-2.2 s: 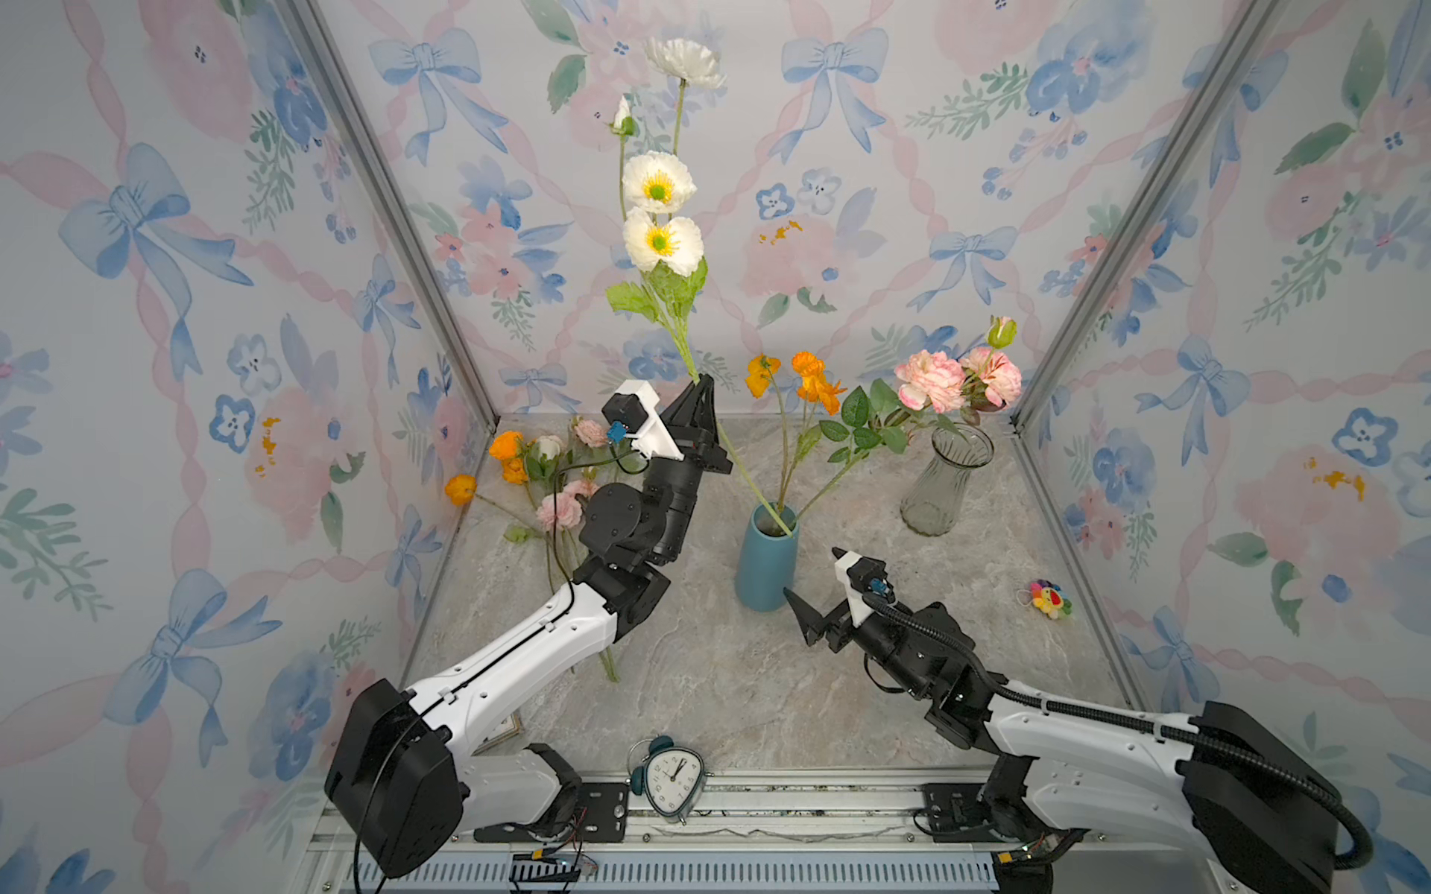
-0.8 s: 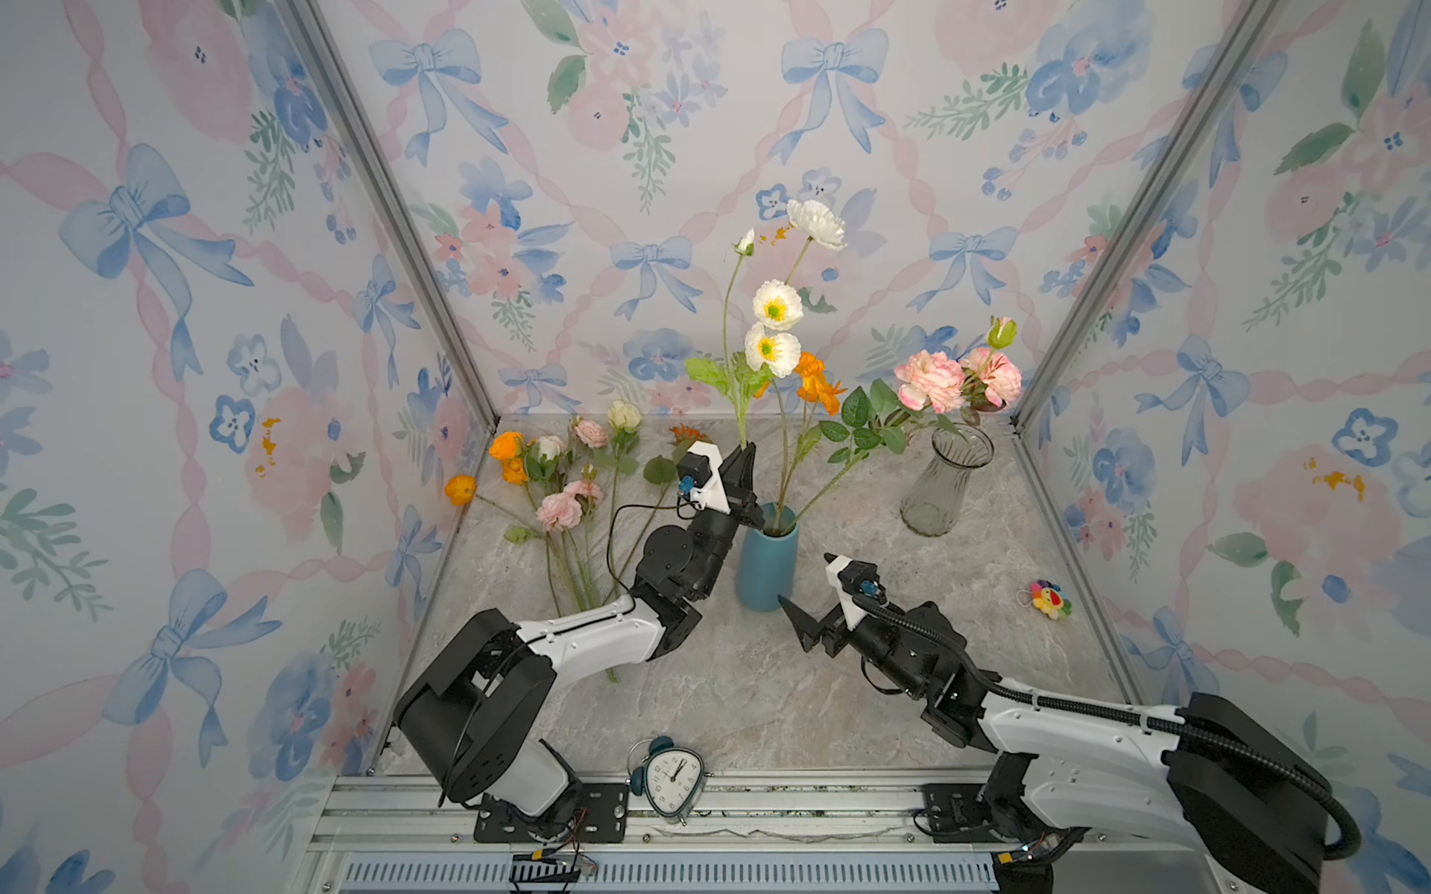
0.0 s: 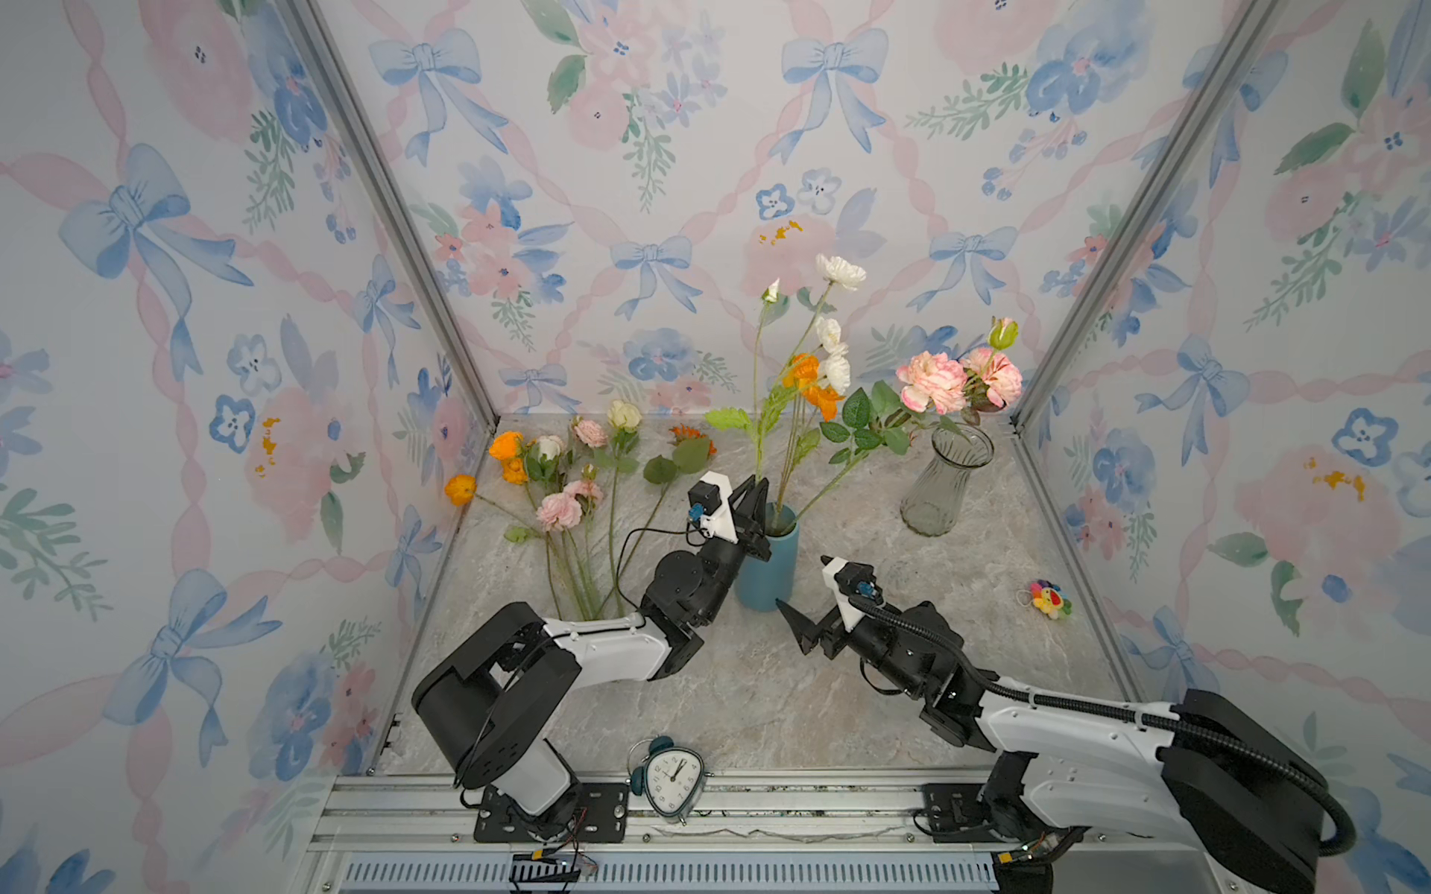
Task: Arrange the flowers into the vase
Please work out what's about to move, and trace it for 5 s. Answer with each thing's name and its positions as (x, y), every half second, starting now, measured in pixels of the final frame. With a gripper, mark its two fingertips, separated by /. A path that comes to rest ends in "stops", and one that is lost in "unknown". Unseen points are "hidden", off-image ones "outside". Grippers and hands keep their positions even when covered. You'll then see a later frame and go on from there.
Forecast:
orange sunflower: (662, 492) (662, 492) (662, 492) (662, 492) (662, 492) (662, 492) (662, 492) (661, 492) (654, 488) (642, 463) (660, 413)
robot's left gripper: (757, 478)/(768, 481) (755, 481)/(771, 485) (723, 467)/(748, 475) (604, 441)/(624, 439) (641, 489)/(650, 489) (653, 508)/(665, 510) (652, 508)/(665, 510) (656, 504)/(663, 505) (658, 504)/(660, 505) (649, 471)/(651, 471) (666, 441)/(668, 441)
robot's right gripper: (778, 600)/(822, 559) (778, 600)/(822, 560) (778, 600)/(822, 559) (754, 629)/(794, 577) (722, 667)/(753, 609) (716, 658)/(749, 600) (715, 658)/(748, 600) (717, 656)/(750, 598) (719, 655)/(752, 598) (741, 619)/(780, 570) (754, 607)/(795, 564)

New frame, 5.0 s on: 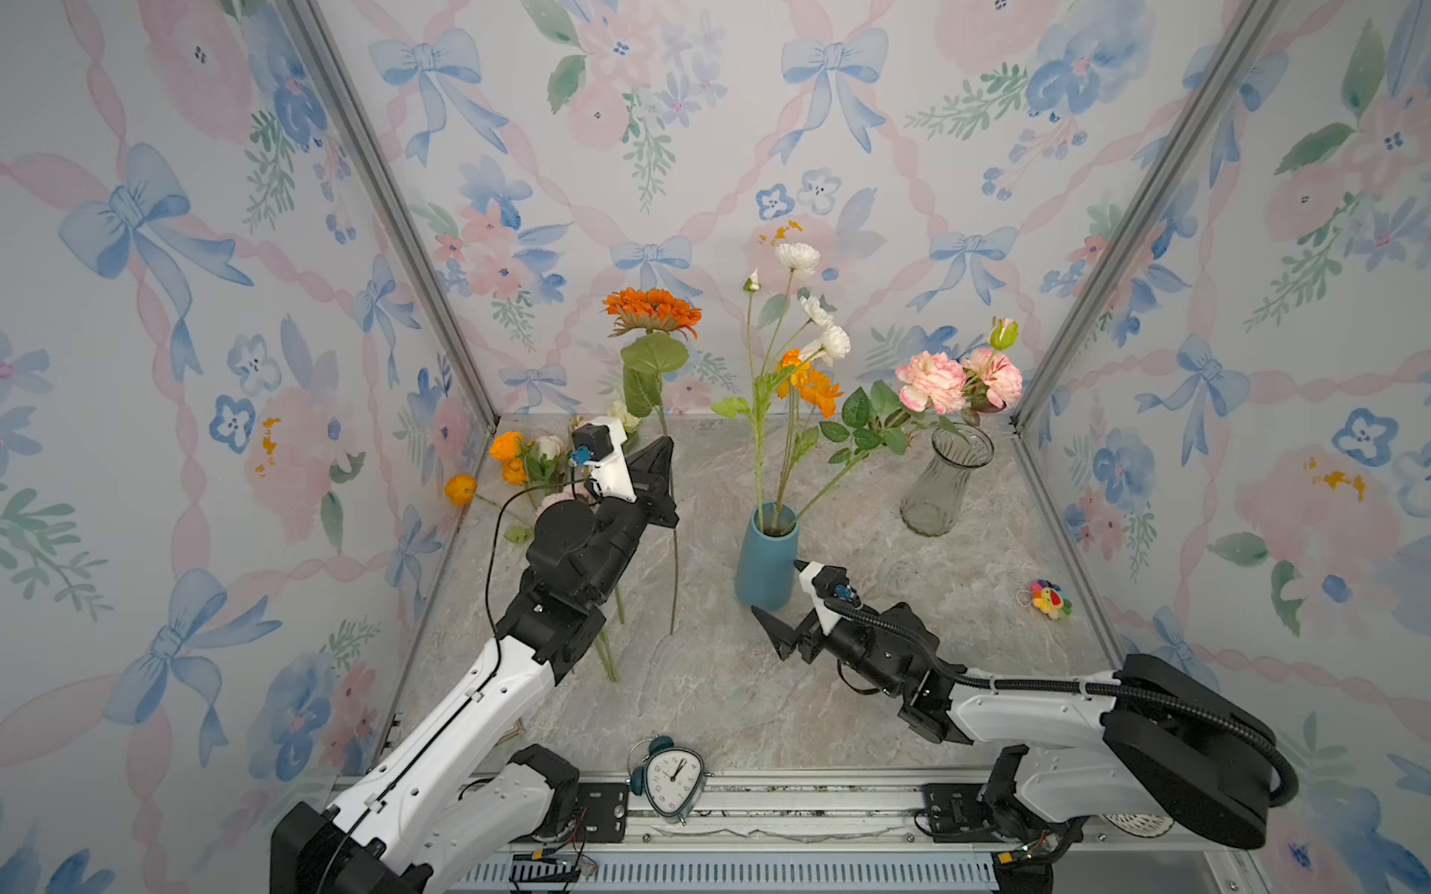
orange sunflower: (660, 413) (716, 369) (752, 373) (776, 407) (781, 447) (765, 483) (749, 519) (736, 548) stops
robot's left gripper: (666, 441)/(668, 441) (741, 418)/(743, 420) (775, 407)/(777, 408) (784, 447)/(786, 448) (783, 495)/(785, 496) (766, 506)/(777, 513) (734, 492)/(781, 520) (713, 489)/(763, 536) (690, 490)/(733, 536) (633, 483)/(682, 512) (595, 461)/(633, 461)

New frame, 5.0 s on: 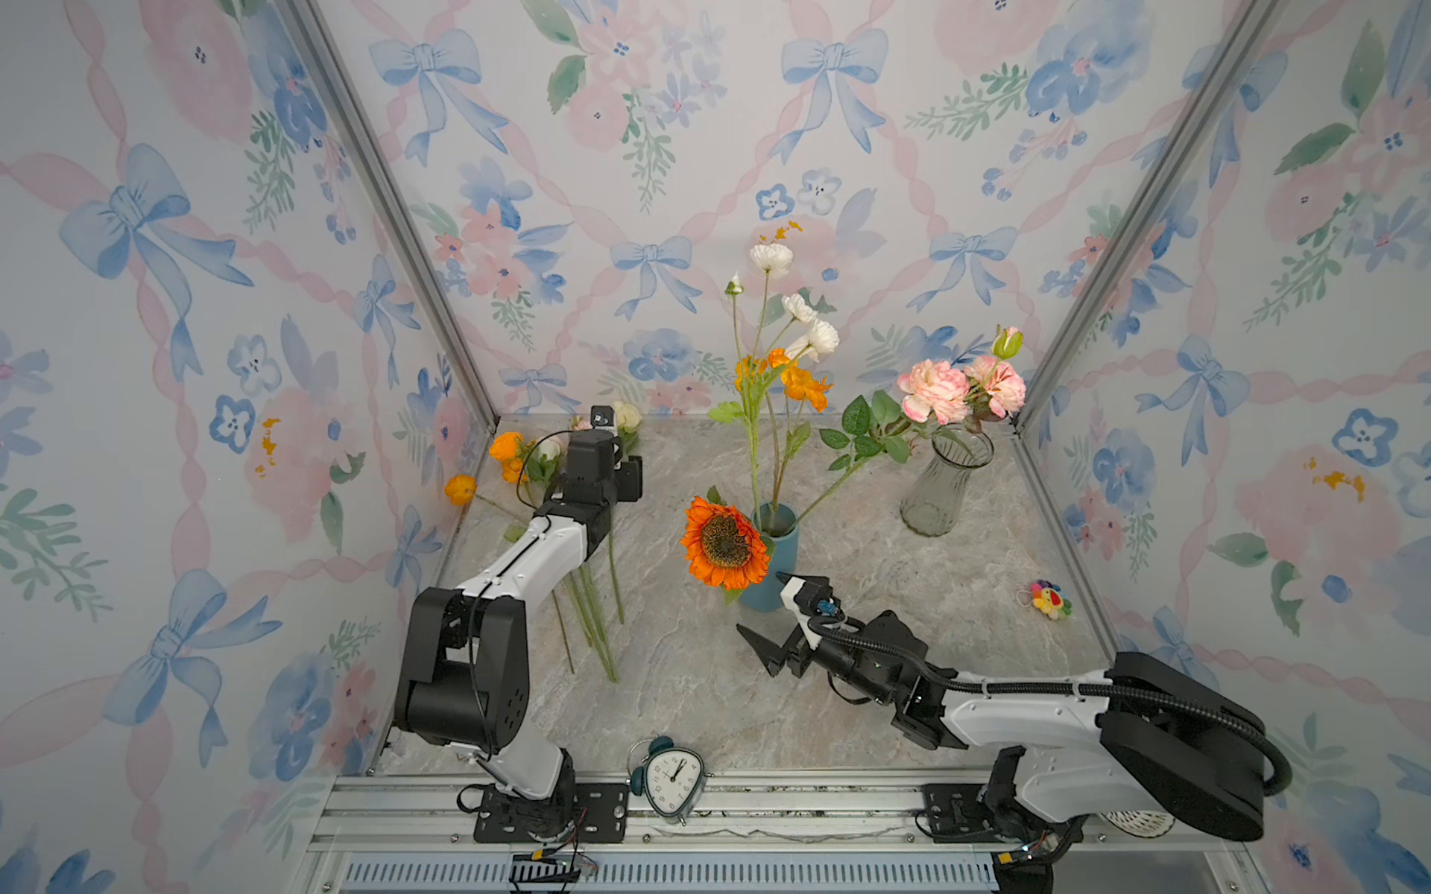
cream rose: (617, 483) (617, 483) (617, 483) (617, 483) (617, 483) (617, 483) (617, 483) (617, 483) (617, 483) (618, 445) (619, 406)
robot's left gripper: (595, 461)/(633, 461) (603, 499)/(627, 497) (595, 519)/(615, 516) (589, 505)/(612, 503) (616, 508)/(638, 508) (604, 513)/(626, 512) (600, 517)/(622, 516) (606, 518)/(625, 517) (603, 523)/(621, 520) (618, 519)/(619, 518) (625, 481)/(627, 481)
robot's right gripper: (738, 627)/(776, 577) (733, 632)/(770, 581) (733, 631)/(769, 580) (734, 628)/(770, 579) (743, 618)/(782, 569) (772, 590)/(816, 548) (753, 617)/(786, 570) stops

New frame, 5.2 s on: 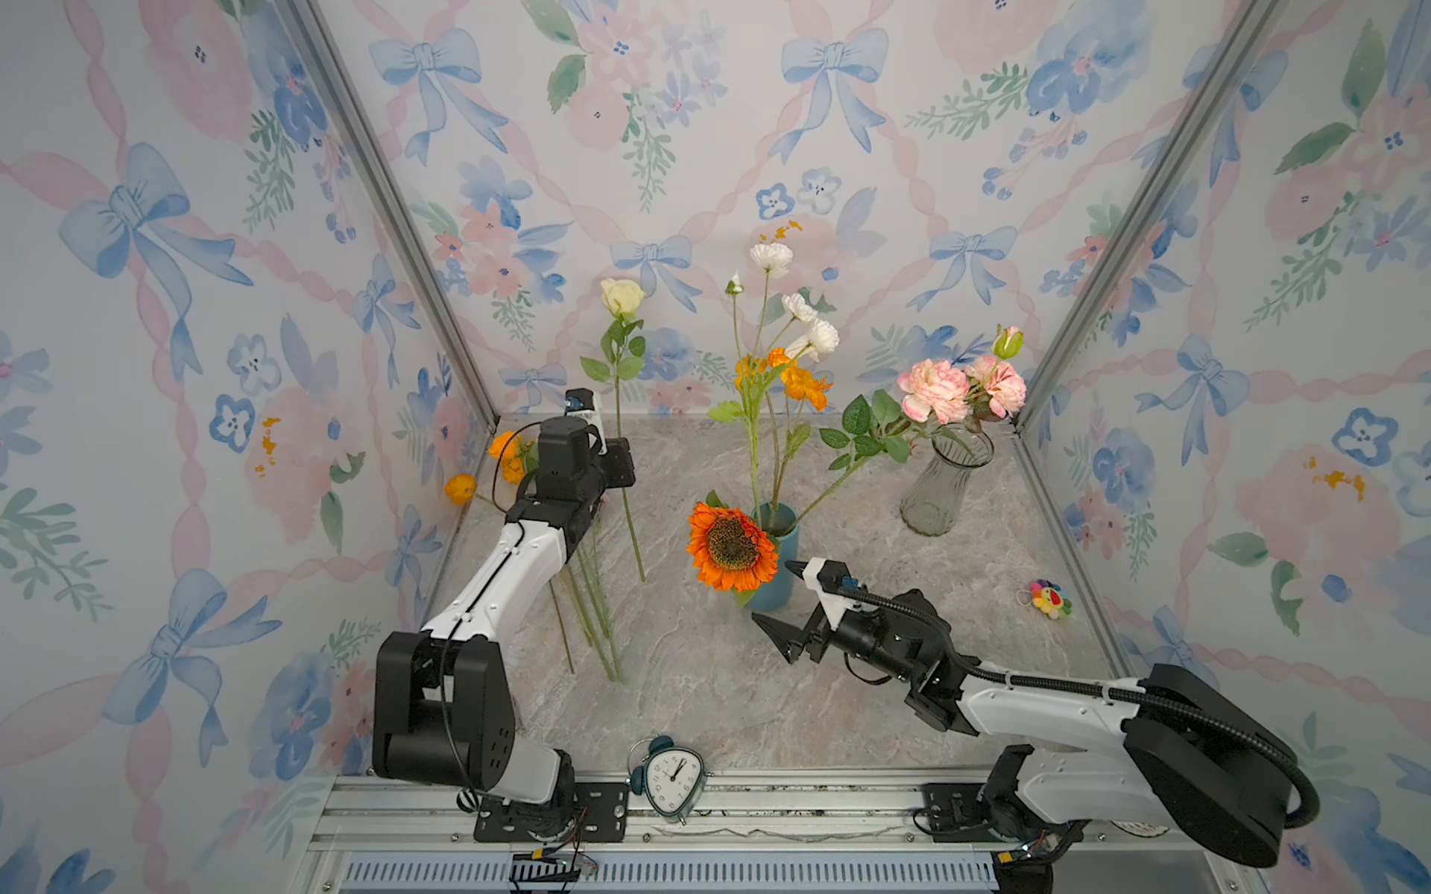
orange sunflower: (736, 548) (736, 548) (736, 548) (736, 548) (734, 546) (767, 552) (783, 560) (786, 559) (794, 562) stops
cream rose: (619, 391) (621, 345) (622, 331) (645, 322) (682, 319) (733, 342) (750, 411) (733, 431) stops
robot's left gripper: (619, 444)/(621, 444) (619, 424)/(621, 425) (650, 438)/(652, 439) (703, 420)/(705, 421) (714, 406)/(716, 407) (758, 435)/(760, 437) (765, 471)/(774, 479) (751, 479)/(780, 508) (719, 486)/(766, 529) (691, 519)/(740, 559) (713, 532)/(760, 571)
robot's right gripper: (754, 614)/(786, 565) (767, 613)/(800, 559) (773, 614)/(807, 563) (779, 603)/(815, 555) (780, 601)/(816, 555) (780, 601)/(816, 555) (780, 601)/(816, 555) (780, 602)/(816, 555) (778, 604)/(814, 557) (793, 596)/(831, 550) (806, 606)/(845, 560)

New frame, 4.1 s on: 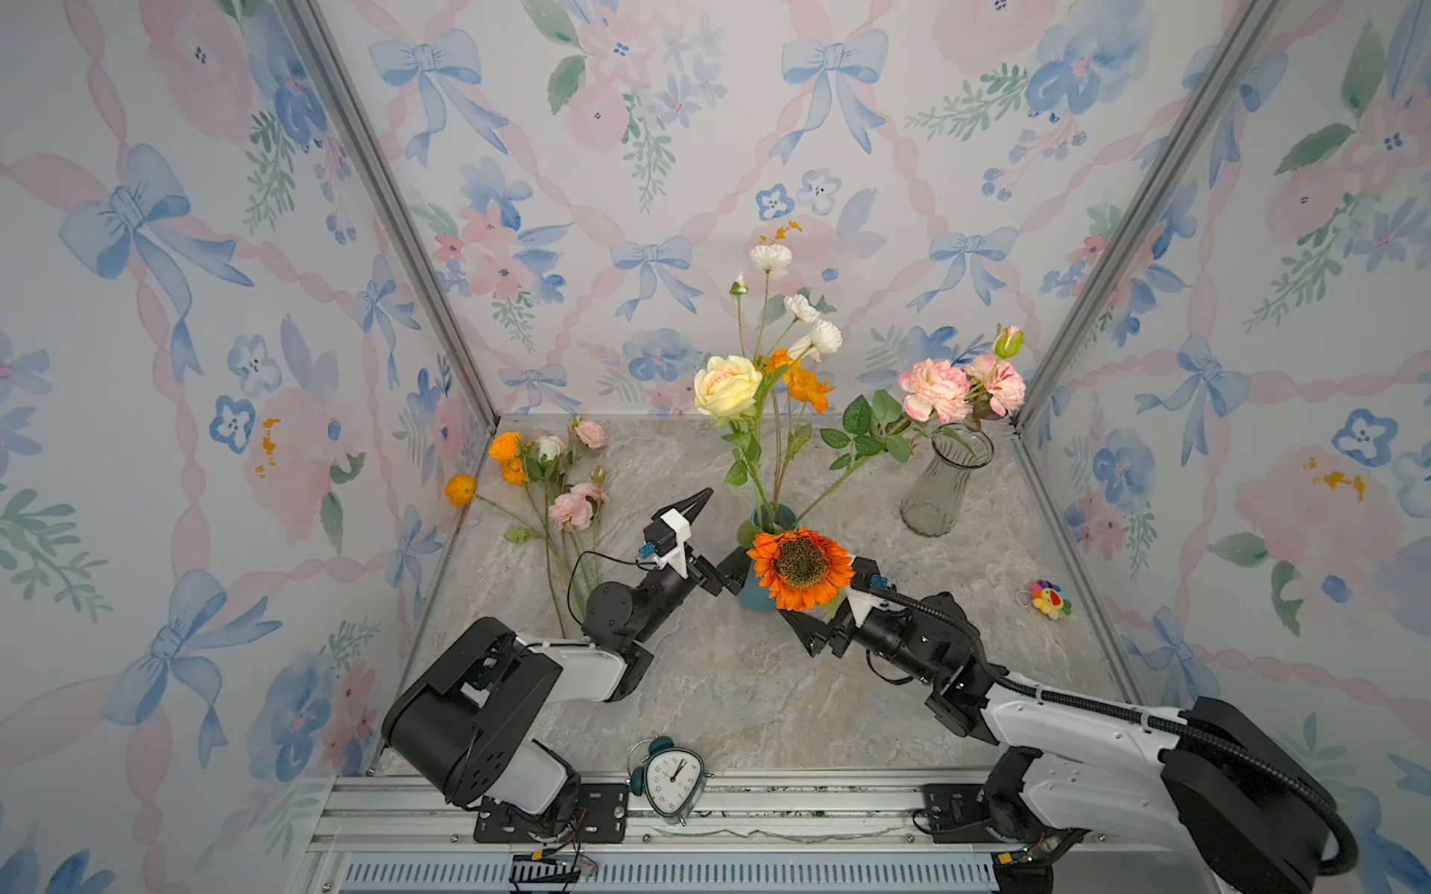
white poppy stem: (774, 373) (774, 373) (774, 373) (775, 360) (780, 325) (784, 291) (785, 266) stops
orange sunflower: (796, 563) (797, 562) (798, 562) (807, 539) (827, 484) (848, 429) (841, 384) (829, 384) (820, 383) stops
cream rose: (738, 429) (736, 430) (734, 431) (742, 416) (765, 378) (787, 340) (787, 311) (782, 313) stops
blue vase: (767, 557) (767, 557) (767, 557) (769, 541) (774, 502) (779, 464) (778, 429) stops
pink rose spray: (910, 418) (910, 418) (910, 418) (908, 401) (905, 358) (901, 316) (890, 286) (878, 286) (872, 287) stops
orange poppy stem: (789, 413) (789, 413) (789, 413) (791, 399) (795, 364) (798, 329) (801, 306) stops
robot's left gripper: (713, 493)/(760, 534) (689, 521)/(738, 560) (723, 532)/(769, 570) (758, 511)/(801, 544) (772, 507)/(809, 538) (781, 432)/(818, 457) (768, 386)/(805, 404) (761, 385)/(797, 401) (760, 385)/(797, 401) (758, 376)/(803, 397) (733, 412)/(779, 430)
robot's right gripper: (779, 604)/(814, 557) (795, 595)/(834, 549) (803, 608)/(841, 563) (801, 608)/(840, 564) (802, 607)/(841, 564) (815, 591)/(857, 553) (810, 595)/(850, 560) (809, 594)/(849, 560) (810, 594)/(850, 560) (811, 593)/(851, 559) (818, 586)/(860, 555)

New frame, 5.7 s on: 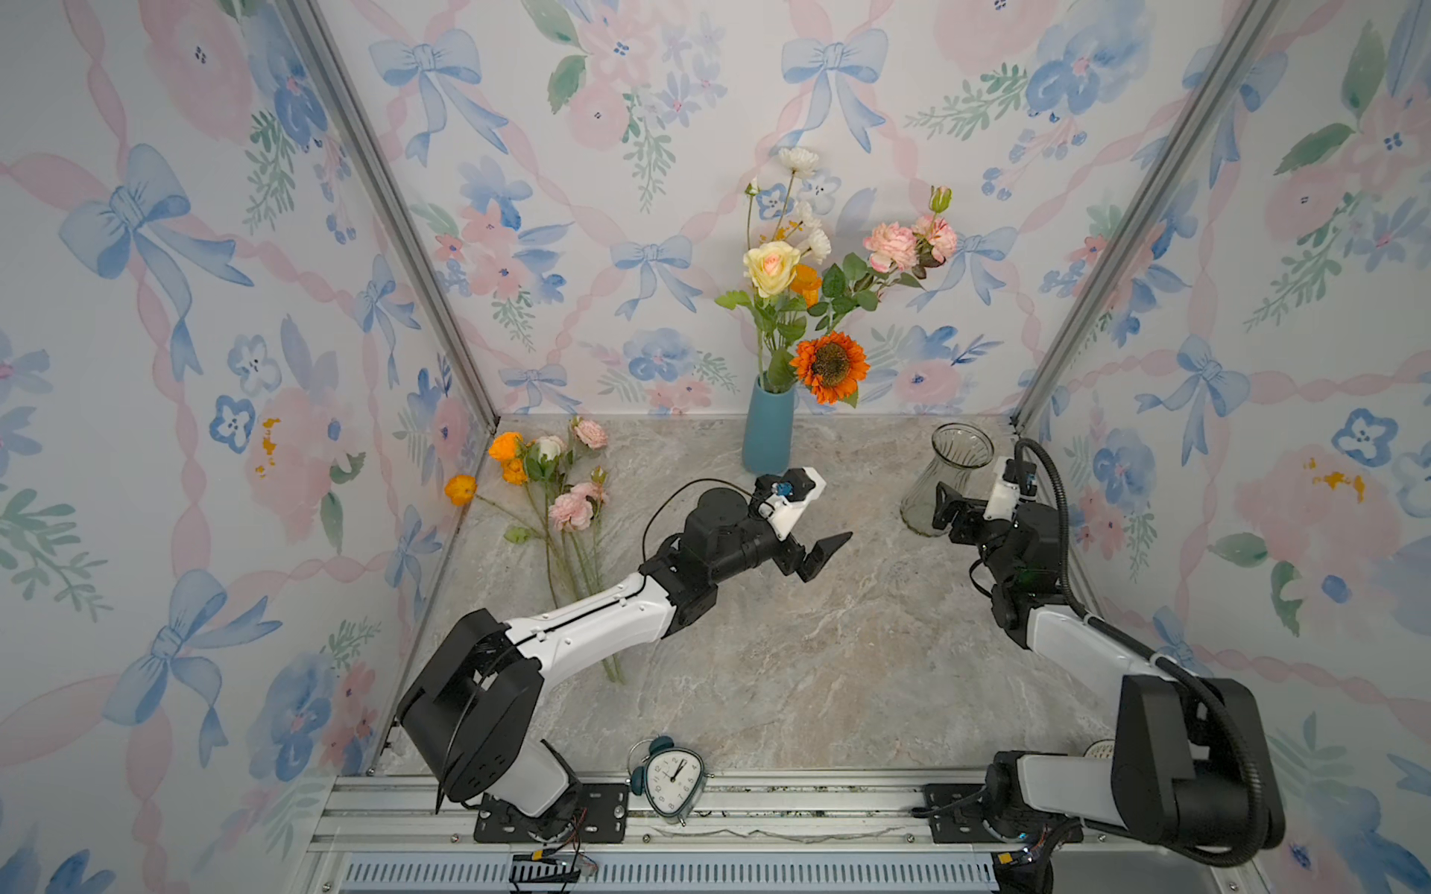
clear glass vase: (944, 481) (939, 477) (930, 470) (907, 485) (837, 527) (782, 580) (759, 586) stops
robot's left gripper: (809, 485)/(849, 534) (834, 535)/(863, 594) (836, 537)/(863, 597) (798, 492)/(833, 551) (717, 487)/(769, 541) (663, 538)/(719, 571) (651, 551)/(707, 579) (645, 548)/(702, 573) (638, 545)/(695, 566) (590, 562)/(631, 557) (580, 588)/(601, 582)
robot's right gripper: (938, 485)/(991, 491) (915, 456)/(966, 453) (916, 450)/(948, 446) (900, 455)/(934, 447) (826, 524)/(858, 500) (753, 587)/(779, 558) (738, 580)/(766, 553) (728, 571)/(774, 533) (753, 593)/(796, 550) (777, 659)/(805, 603) (749, 690)/(772, 624)

